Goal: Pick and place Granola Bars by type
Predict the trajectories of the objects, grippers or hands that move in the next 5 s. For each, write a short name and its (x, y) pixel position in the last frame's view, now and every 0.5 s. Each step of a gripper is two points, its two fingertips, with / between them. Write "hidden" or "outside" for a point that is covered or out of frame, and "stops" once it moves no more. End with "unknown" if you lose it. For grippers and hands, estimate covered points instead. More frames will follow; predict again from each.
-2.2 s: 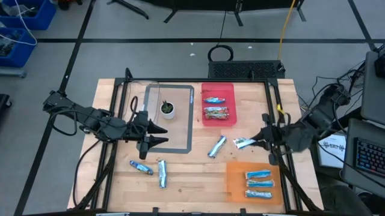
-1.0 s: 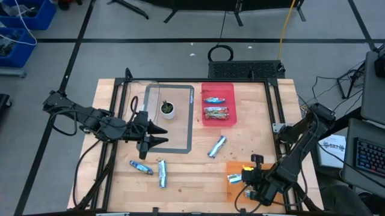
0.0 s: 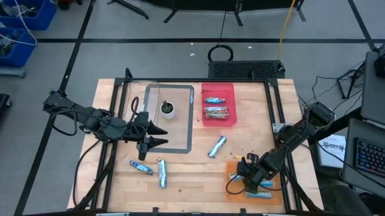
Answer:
robot's right gripper: (245, 177)/(245, 175) (246, 179)/(246, 173) (246, 171)/(246, 165) (240, 163)/(236, 157) (237, 156)/(232, 147) (239, 146)/(232, 131) (238, 131)/(231, 116) (234, 130)/(226, 117) (229, 138)/(221, 127) (228, 141)/(220, 131) (224, 145)/(215, 136)

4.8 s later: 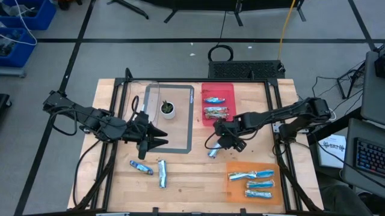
blue and silver granola bar: (217, 146) (217, 146) (217, 146) (217, 147) (217, 148) (219, 147) (214, 142) (202, 128) (190, 117) (187, 111) (186, 110)
robot's left gripper: (168, 135)/(169, 142) (168, 135)/(169, 142) (168, 135)/(169, 142) (168, 135)/(169, 142) (168, 135)/(169, 142) (168, 135)/(169, 142) (168, 135)/(168, 142) (170, 127)/(170, 136) (172, 114)/(174, 123) (178, 108)/(181, 121) (183, 104)/(185, 118)
robot's right gripper: (227, 143)/(218, 134) (225, 147)/(216, 138) (224, 150)/(216, 141) (224, 149)/(218, 141) (222, 147)/(219, 144) (220, 145)/(220, 145) (215, 141)/(215, 141) (205, 131)/(205, 131) (191, 122)/(191, 122) (187, 117)/(187, 117) (184, 116)/(184, 116)

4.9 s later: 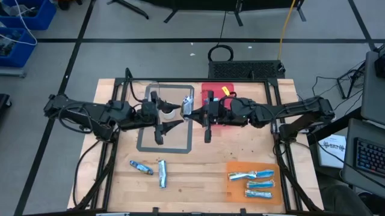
blue and silver granola bar: (186, 109) (183, 113) (183, 115) (180, 112) (165, 98) (149, 97) (140, 104) (140, 113) (140, 117) stops
robot's left gripper: (181, 106)/(184, 120) (187, 104)/(189, 117) (188, 110)/(188, 112) (186, 106)/(186, 107) (176, 90)/(177, 91) (153, 91)/(153, 92) (145, 107)/(145, 107) (145, 114)/(145, 114) (146, 117)/(146, 117) (146, 120)/(146, 121) (147, 120)/(147, 120)
robot's right gripper: (185, 114)/(185, 114) (182, 118)/(182, 118) (182, 120)/(182, 120) (186, 121)/(186, 112) (209, 109)/(211, 98) (218, 118)/(219, 108) (218, 118)/(218, 108) (227, 127)/(226, 118) (237, 133)/(235, 125) stops

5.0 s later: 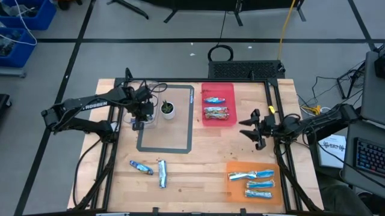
robot's left gripper: (147, 120)/(147, 120) (148, 123)/(148, 123) (147, 120)/(147, 122) (148, 118)/(148, 121) (150, 111)/(151, 117) (154, 98)/(157, 108) (158, 87)/(162, 97) (159, 89)/(163, 99) (158, 94)/(160, 106) (141, 120)/(139, 133) (136, 128)/(140, 137)

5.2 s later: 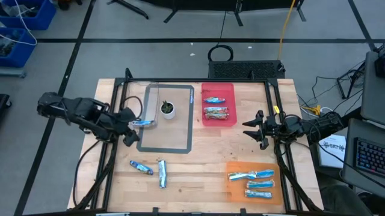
dark blue granola bar: (141, 167) (141, 167) (141, 167) (141, 167) (141, 167) (141, 167) (141, 167) (141, 169) (152, 155) (155, 133) (148, 113)
robot's left gripper: (134, 132)/(140, 139) (126, 147)/(127, 157) (134, 150)/(129, 161) (134, 155)/(129, 166) (137, 160)/(132, 171) (139, 160)/(135, 171) (138, 165)/(136, 169) (138, 168)/(138, 169) (149, 156)/(149, 156) (153, 134)/(153, 135) (146, 113)/(146, 114)

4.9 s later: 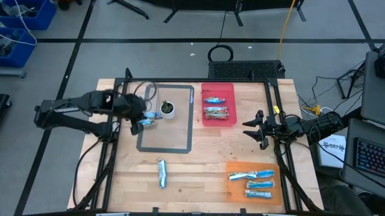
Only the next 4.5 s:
dark blue granola bar: (150, 115) (142, 104) (141, 101) (141, 106) (142, 106) (143, 106) (145, 106) (145, 111) (144, 116) (143, 118)
robot's left gripper: (147, 117)/(147, 118) (138, 106)/(138, 107) (136, 102)/(136, 102) (136, 107)/(136, 108) (137, 108)/(138, 109) (136, 107)/(136, 108) (140, 108)/(141, 108) (140, 115)/(141, 115) (140, 114)/(145, 117) (139, 105)/(148, 108)

